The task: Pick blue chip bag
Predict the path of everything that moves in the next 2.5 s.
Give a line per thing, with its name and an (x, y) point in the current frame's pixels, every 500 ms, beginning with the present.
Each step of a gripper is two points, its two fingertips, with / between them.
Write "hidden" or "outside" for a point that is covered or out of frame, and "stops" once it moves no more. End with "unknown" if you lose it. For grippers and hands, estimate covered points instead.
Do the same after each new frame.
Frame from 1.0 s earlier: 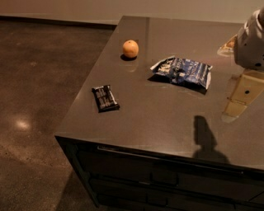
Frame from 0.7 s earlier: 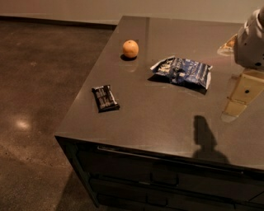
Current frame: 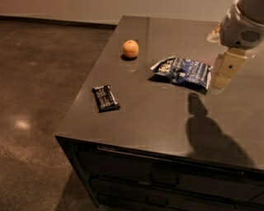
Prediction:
blue chip bag: (184, 72) (184, 72) (184, 72) (184, 72) (183, 71) (182, 61)
robot gripper: (214, 92)/(209, 39) (203, 82)/(201, 38) (193, 84)/(195, 47) (187, 86)/(189, 55) (184, 83)/(186, 69) (184, 72)/(186, 63)

